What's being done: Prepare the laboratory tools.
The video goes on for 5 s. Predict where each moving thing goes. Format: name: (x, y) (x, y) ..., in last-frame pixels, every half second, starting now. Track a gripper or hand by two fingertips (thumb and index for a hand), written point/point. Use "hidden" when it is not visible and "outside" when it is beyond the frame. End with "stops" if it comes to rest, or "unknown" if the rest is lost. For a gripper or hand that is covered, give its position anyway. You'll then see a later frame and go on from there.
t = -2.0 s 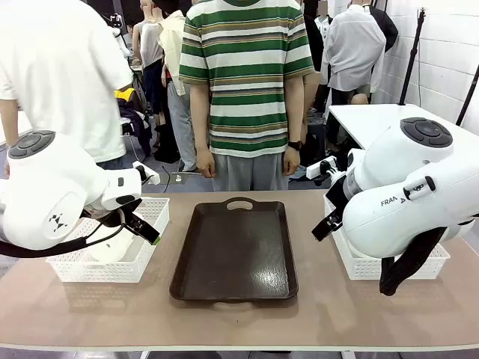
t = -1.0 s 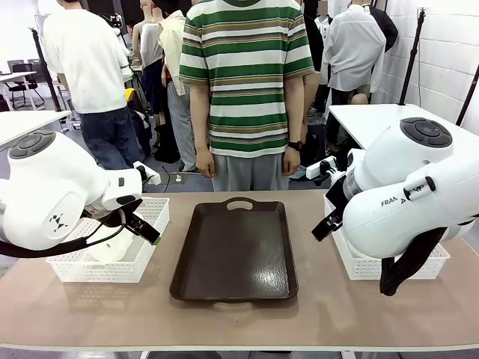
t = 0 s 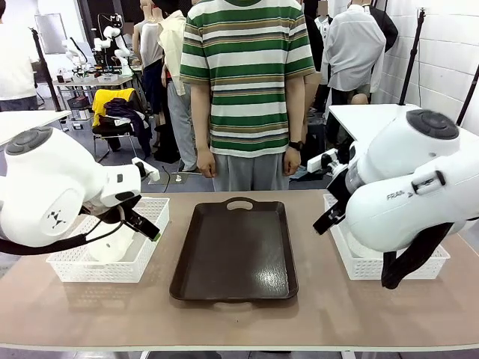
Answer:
hand on the left: (214, 176)/(210, 178) (214, 176)/(210, 178) (213, 176)/(209, 178) (213, 176)/(208, 178) (213, 176)/(208, 178) (213, 176)/(209, 178) (204, 175)/(200, 177) (181, 175)/(176, 178) (182, 177)/(178, 179) (200, 176)/(195, 178) (210, 176)/(205, 178)
robot's left gripper: (157, 238)/(133, 223) (142, 203)/(119, 194) (90, 193)/(74, 189) (54, 196)/(42, 195) (56, 189)/(47, 189) (56, 194)/(46, 193) stops
robot's right gripper: (343, 213)/(318, 231) (383, 188)/(355, 202) (424, 184)/(400, 189) (424, 192)/(405, 194) (418, 190)/(399, 191) (422, 191)/(403, 192) (422, 191)/(402, 192) (422, 191)/(403, 192) (422, 191)/(402, 192) (422, 191)/(403, 192) (414, 174)/(386, 173)

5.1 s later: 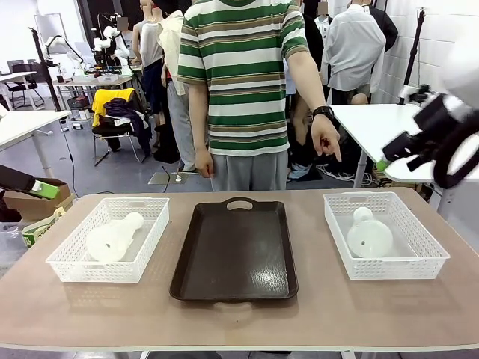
robot's right gripper: (407, 169)/(378, 168) (396, 175)/(361, 175) (389, 199)/(354, 198) (389, 207)/(355, 204) (389, 207)/(355, 204) (383, 207)/(349, 203) (379, 207)/(346, 202) (381, 212)/(348, 210) (384, 213)/(352, 214) (382, 215)/(351, 215) (383, 219)/(352, 219)

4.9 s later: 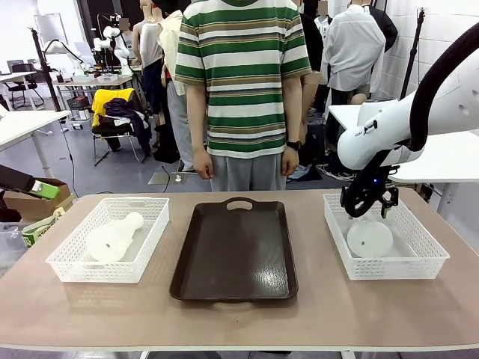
hand on the left: (212, 177)/(207, 179) (210, 177)/(205, 179) (210, 177)/(205, 179) (210, 177)/(206, 179) (212, 177)/(207, 179) (212, 174)/(207, 177) (212, 160)/(207, 166) (210, 152)/(205, 161) (203, 163)/(198, 178) (203, 161)/(200, 176) (206, 158)/(200, 173)
robot's right gripper: (383, 218)/(351, 218) (384, 220)/(352, 221) (377, 225)/(357, 225) stops

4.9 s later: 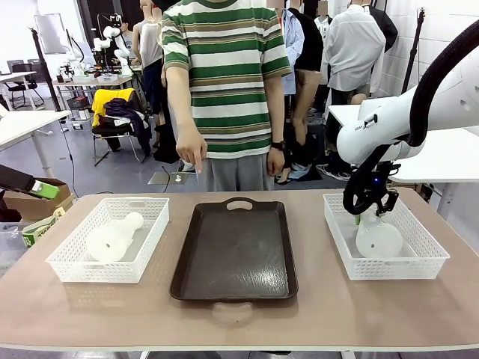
translucent white conical flask: (377, 235) (383, 228) (393, 194) (350, 185) (311, 199) (273, 213) (266, 216) stops
hand on the left: (204, 158)/(199, 173) (211, 157)/(205, 173) (213, 155)/(208, 169) (212, 151)/(206, 162) (198, 127)/(208, 124) (185, 103)/(210, 87) (176, 98)/(206, 81) (174, 104)/(203, 86) (175, 107)/(201, 89) (201, 113)/(213, 129) (217, 106)/(230, 124)
robot's right gripper: (377, 224)/(359, 224) (384, 216)/(365, 215) (391, 185)/(370, 184) (344, 167)/(324, 170) (280, 184)/(261, 189) (257, 203)/(239, 208) stops

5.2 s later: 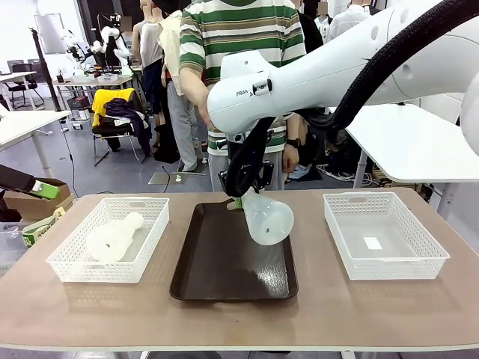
translucent white conical flask: (266, 216) (266, 216) (266, 216) (266, 217) (266, 217) (266, 217) (259, 211) (249, 200) (236, 195) (230, 196) (232, 200)
hand on the left: (222, 102)/(237, 117) (213, 108)/(224, 125) (216, 122)/(225, 137) (228, 99)/(242, 109) (213, 93)/(216, 115) (207, 93)/(209, 116) (209, 106)/(210, 124) (215, 127)/(212, 137) (216, 156)/(211, 162) (213, 172)/(209, 176) (212, 174)/(207, 177)
robot's right gripper: (257, 201)/(239, 207) (257, 202)/(239, 207) (257, 202)/(239, 207) (257, 202)/(239, 207) (257, 202)/(239, 207) (257, 202)/(239, 207) (256, 201)/(238, 206) (232, 182)/(217, 185) (211, 172)/(203, 175) (209, 173)/(204, 176) (206, 177)/(203, 181)

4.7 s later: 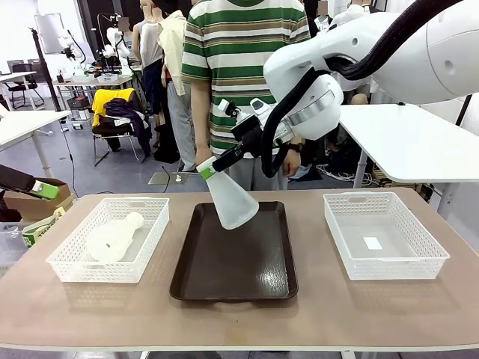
translucent white conical flask: (230, 197) (234, 202) (228, 202) (223, 200) (224, 200) (226, 205) (227, 208) (228, 210) stops
robot's right gripper: (206, 173)/(201, 176) (210, 180)/(209, 186) (207, 176)/(211, 184) (208, 171)/(212, 179) (212, 172)/(215, 179) (213, 178)/(217, 185) (214, 182)/(217, 189) (216, 180)/(221, 192) (216, 183)/(223, 195) (221, 187)/(228, 197) (222, 187)/(229, 196)

